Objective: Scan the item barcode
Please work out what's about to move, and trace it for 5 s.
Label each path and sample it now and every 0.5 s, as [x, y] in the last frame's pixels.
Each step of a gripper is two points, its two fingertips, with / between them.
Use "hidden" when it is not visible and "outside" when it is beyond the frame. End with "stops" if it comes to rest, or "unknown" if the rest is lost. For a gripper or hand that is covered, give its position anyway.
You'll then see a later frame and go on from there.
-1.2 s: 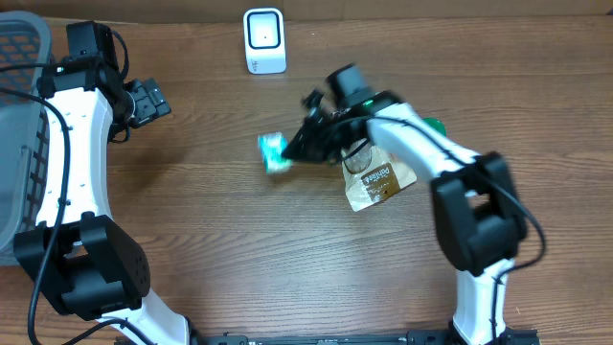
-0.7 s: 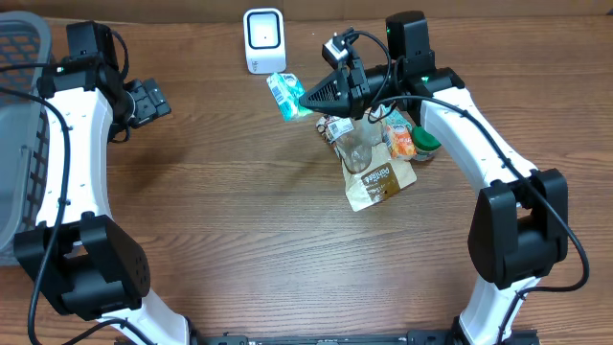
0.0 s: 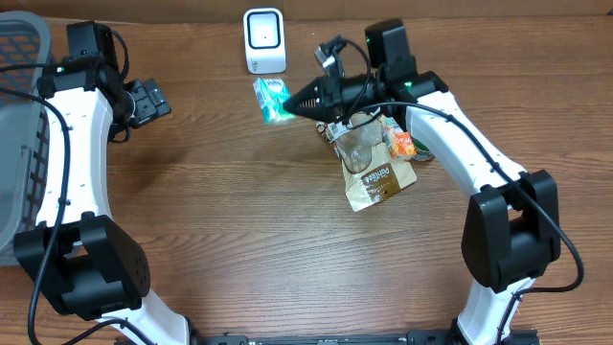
teal tissue pack: [273, 100] [289, 41] [299, 6] hidden [264, 21] [259, 24] hidden [328, 99] [373, 146] stops
robot's right gripper: [287, 111]/[288, 111] [317, 93]/[317, 93] outside [280, 15]/[280, 15] [274, 24]/[274, 24] [269, 30]/[269, 30] [278, 44]/[278, 44] [347, 109]/[347, 109] [366, 137]/[408, 138] [369, 93]/[426, 89] [420, 123]/[486, 119]

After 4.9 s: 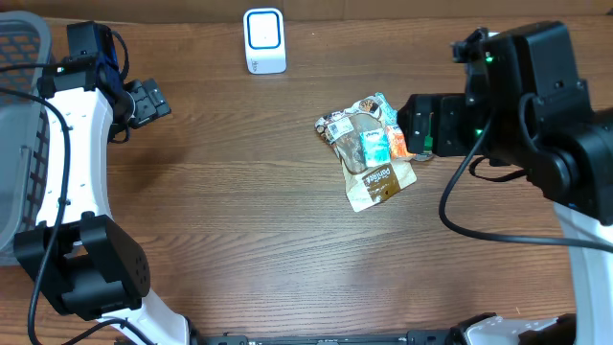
robot's left gripper: [112, 131]/[157, 107] [112, 131]/[157, 107] [111, 131]/[157, 107] [111, 131]/[157, 108] [111, 131]/[157, 108] [111, 131]/[157, 108] [117, 108]/[175, 86] [120, 134]/[183, 121] [160, 186]/[216, 191] [164, 201]/[218, 206] [164, 201]/[218, 206]
robot's right gripper: [407, 122]/[470, 117] [443, 92]/[512, 86] [424, 156]/[479, 142] [408, 203]/[455, 189] stops

